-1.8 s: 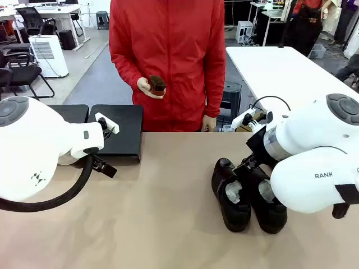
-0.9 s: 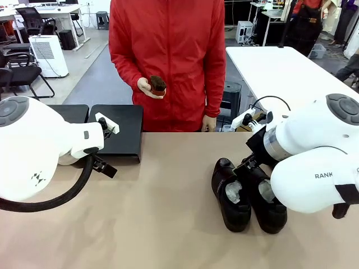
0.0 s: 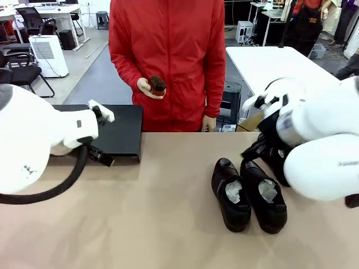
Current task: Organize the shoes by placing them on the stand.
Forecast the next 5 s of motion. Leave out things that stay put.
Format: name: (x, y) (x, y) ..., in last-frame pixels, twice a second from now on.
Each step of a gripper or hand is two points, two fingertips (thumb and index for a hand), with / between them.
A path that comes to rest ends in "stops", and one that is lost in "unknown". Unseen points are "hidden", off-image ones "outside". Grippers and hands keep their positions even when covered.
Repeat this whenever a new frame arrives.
black leather shoe: (231, 194) (231, 194) (231, 194) (231, 194) (231, 194) (227, 190) (212, 151) (197, 98) (191, 86) (190, 81) (189, 79)
wooden shoe brush: (158, 86) (158, 86) (158, 87) (155, 87) (148, 86) (144, 86) (147, 84) (149, 83) (147, 82) (156, 72) (170, 69)
hand on the left: (150, 89)/(163, 98) (150, 89)/(163, 98) (150, 90)/(163, 99) (148, 90)/(160, 99) (140, 90)/(152, 98) (136, 90)/(147, 98) (139, 87)/(151, 96) (142, 86)/(155, 94) (140, 85)/(153, 93) (151, 72)/(158, 82) (168, 63)/(166, 75)
hand on the right: (203, 131)/(210, 134) (203, 131)/(210, 134) (203, 131)/(211, 134) (206, 137)/(220, 142) (212, 160)/(239, 166) (211, 176)/(242, 180) (201, 138)/(226, 147) (189, 85)/(207, 96) (185, 75)/(196, 93) (193, 71)/(190, 95) (201, 71)/(189, 91)
robot's left gripper: (111, 165)/(90, 152) (90, 132)/(69, 120) (60, 112)/(40, 103) (53, 124)/(36, 117) stops
robot's right gripper: (261, 144)/(242, 158) (295, 116)/(275, 126) (325, 115)/(315, 124) (337, 124)/(329, 132) (336, 125)/(329, 133) (338, 125)/(329, 133) (335, 127)/(326, 135) (335, 127)/(326, 134) (332, 129)/(326, 133) (334, 126)/(325, 130) (310, 132)/(297, 134)

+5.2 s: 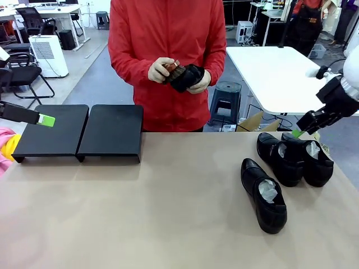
black leather shoe: (188, 78) (189, 78) (190, 78) (190, 77) (191, 76) (193, 75) (196, 74) (197, 70) (195, 68) (194, 80) (193, 90)
black leather shoe: (281, 159) (281, 159) (281, 159) (281, 159) (281, 159) (281, 159) (281, 159) (281, 159) (281, 159) (284, 148) (291, 128)
wooden shoe brush: (174, 71) (181, 66) (185, 64) (183, 65) (182, 66) (183, 67) (184, 68) (184, 65) (183, 54) (182, 67) (186, 83)
hand on the left: (173, 61)/(168, 75) (182, 57)/(176, 70) (187, 55)/(181, 68) (186, 56)/(180, 69) (185, 58)/(179, 70) (184, 59)/(178, 72) (183, 62)/(178, 75) (181, 60)/(177, 74) (183, 50)/(178, 63) (186, 62)/(177, 72) (191, 79)/(179, 86)
hand on the right: (202, 71)/(188, 90) (203, 71)/(190, 90) (204, 70)/(191, 90) (205, 70)/(191, 90) (205, 70)/(191, 89) (206, 69)/(193, 87) (208, 69)/(196, 85) (208, 69)/(200, 81) (207, 66)/(202, 75) (208, 68)/(202, 80) (203, 71)/(201, 87)
robot's right gripper: (308, 134)/(295, 135) (309, 134)/(296, 136) (307, 143)/(293, 144) (306, 147)/(291, 147) (302, 151)/(287, 151) (300, 155)/(285, 155) (301, 156)/(286, 156) (296, 159)/(287, 159) (294, 160)/(293, 160) (295, 148)/(294, 148) (309, 130)/(308, 130)

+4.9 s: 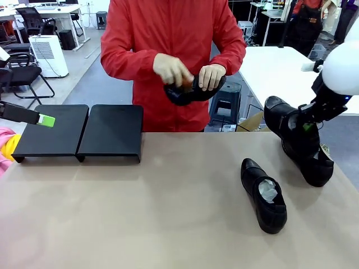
black leather shoe: (194, 90) (191, 92) (188, 93) (189, 93) (191, 87) (193, 77) (198, 73) (205, 70) (212, 68) stops
black leather shoe: (292, 127) (290, 131) (273, 127) (221, 152) (188, 184) (180, 205) (177, 210) stops
wooden shoe brush: (186, 83) (186, 85) (182, 89) (178, 96) (178, 90) (177, 74) (184, 67) (193, 62) (201, 57) (201, 57) (204, 58)
hand on the left: (191, 78)/(179, 85) (193, 81)/(181, 88) (188, 85)/(176, 92) (183, 93)/(170, 99) (180, 88)/(172, 95) (176, 72)/(176, 83) (183, 63)/(183, 76) (194, 56)/(190, 69) (204, 49)/(197, 63) (207, 49)/(199, 62) (210, 54)/(202, 66)
hand on the right: (203, 71)/(201, 87) (201, 72)/(200, 89) (199, 74)/(202, 92) (198, 75)/(200, 92) (200, 72)/(200, 89) (202, 68)/(201, 85) (201, 67)/(202, 84) (198, 68)/(203, 84) (195, 69)/(204, 83) (195, 73)/(206, 85) (196, 73)/(206, 85)
robot's right gripper: (307, 129)/(306, 129) (306, 134)/(304, 134) (292, 124)/(291, 124) (231, 148)/(229, 148) (200, 188)/(199, 188) (192, 210)/(190, 210) (189, 216)/(188, 215) (195, 215)/(182, 212) (209, 214)/(181, 209) stops

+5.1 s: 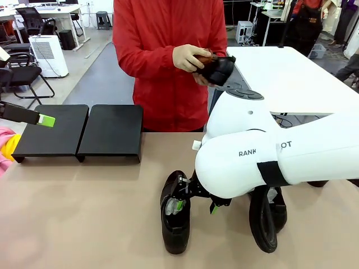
black leather shoe: (215, 69) (223, 70) (226, 69) (223, 70) (220, 70) (219, 71) (217, 74) (217, 76) (219, 75) (226, 70) (224, 63)
wooden shoe brush: (205, 58) (202, 66) (202, 67) (200, 66) (197, 64) (194, 65) (197, 62) (199, 64) (199, 67) (193, 70) (198, 66)
hand on the left: (210, 55)/(203, 67) (205, 65)/(199, 76) (204, 68)/(199, 77) (203, 63)/(197, 74) (202, 59)/(195, 71) (199, 57)/(192, 69) (203, 54)/(196, 65) (207, 55)/(199, 66) (207, 58)/(199, 69) (197, 61)/(191, 73) (199, 61)/(197, 72)
hand on the right: (196, 73)/(206, 85) (204, 75)/(210, 85) (209, 73)/(214, 83) (213, 67)/(218, 84) (217, 62)/(221, 85) (223, 58)/(229, 86) (223, 59)/(234, 83) (219, 61)/(236, 83) (217, 61)/(238, 84) (224, 59)/(240, 80) (212, 64)/(218, 75)
robot's left gripper: (51, 123)/(33, 117) (51, 123)/(33, 117) (51, 123)/(33, 117) (51, 123)/(33, 117) (51, 123)/(33, 117) (51, 123)/(33, 117) (51, 123)/(33, 117) (51, 123)/(33, 117) (66, 125)/(48, 117) (104, 132)/(79, 123) (148, 162)/(122, 145)
robot's right gripper: (210, 213)/(179, 207) (210, 213)/(179, 207) (210, 213)/(179, 207) (220, 189)/(188, 184) (283, 165)/(253, 168) (298, 166)/(269, 173) (304, 146)/(277, 154) (322, 136)/(295, 142) (325, 139)/(298, 144) (326, 144)/(299, 148) (325, 143)/(299, 147)

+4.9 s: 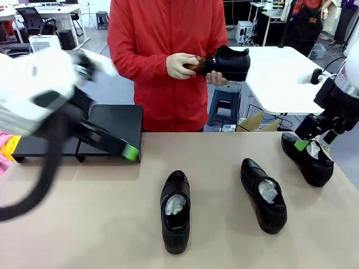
black leather shoe: (225, 64) (217, 59) (222, 62) (208, 73) (206, 76) (208, 78) (207, 79) (206, 87) (214, 124) (227, 184) (229, 198)
black leather shoe: (176, 212) (176, 212) (176, 212) (176, 212) (176, 212) (176, 212) (176, 212) (180, 211) (179, 212) (185, 187) (122, 149)
wooden shoe brush: (196, 66) (203, 64) (193, 67) (200, 60) (201, 58) (163, 73) (148, 80) (153, 83) (155, 86) (153, 87) (154, 89)
hand on the left: (198, 63)/(195, 73) (203, 55)/(205, 66) (193, 59)/(195, 68) (206, 49)/(199, 60) (205, 47)/(198, 59) (164, 64)/(161, 74) (149, 72)/(148, 83) (153, 75)/(153, 86) (156, 77)/(154, 89) (154, 79)/(150, 91) (155, 81)/(150, 93)
hand on the right: (213, 63)/(219, 75) (208, 71)/(210, 75) (219, 59)/(229, 76) (216, 58)/(229, 73) (216, 60)/(223, 79) (218, 63)/(210, 90) (210, 61)/(205, 89) (203, 70)/(214, 83) (208, 111)/(229, 124) (221, 161)/(242, 177) (223, 179)/(243, 188)
robot's left gripper: (127, 149)/(102, 135) (216, 196)/(180, 183) (219, 196)/(183, 182) (217, 210)/(180, 203) (218, 208)/(183, 204) (213, 218)/(181, 217) (211, 222)/(185, 221) (200, 223)/(190, 222) (194, 221)/(192, 221) (201, 196)/(199, 196) (140, 155)/(138, 155)

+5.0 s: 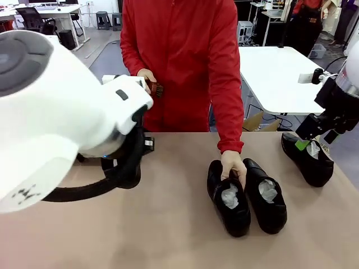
black leather shoe: (122, 149) (123, 152) (98, 123) (100, 111) (95, 116) (95, 118) (92, 113) (95, 117) (95, 119) stops
black leather shoe: (265, 196) (265, 196) (265, 196) (265, 196) (265, 196) (265, 196) (265, 196) (265, 196) (264, 195) (258, 178) (240, 128)
wooden shoe brush: (154, 89) (154, 90) (155, 87) (163, 84) (166, 81) (165, 80) (171, 83) (170, 85) (166, 87) (166, 88) (169, 86)
hand on the left: (155, 81)/(150, 93) (156, 81)/(151, 94) (157, 80)/(153, 92) (163, 77)/(164, 88) (167, 74)/(169, 84) (165, 72)/(167, 83) (171, 75)/(172, 86) (172, 77)/(170, 89) (169, 79)/(165, 91) (168, 80)/(164, 92) (171, 78)/(169, 91)
hand on the right: (223, 179)/(243, 188) (222, 179)/(241, 189) (217, 164)/(234, 173) (204, 129)/(212, 131) (199, 126)/(202, 129) (205, 128)/(209, 131) (215, 132)/(224, 135) (243, 147)/(264, 157) (244, 178)/(283, 186) (243, 166)/(275, 169) (232, 113)/(251, 119)
robot's left gripper: (140, 155)/(138, 155) (138, 157)/(136, 157) (106, 129)/(104, 128) (112, 117)/(111, 117) (103, 123)/(101, 123) (102, 125)/(100, 124) (99, 121)/(98, 121) (103, 125)/(102, 125) (103, 129)/(102, 129) (103, 131)/(101, 130) (108, 128)/(93, 125)

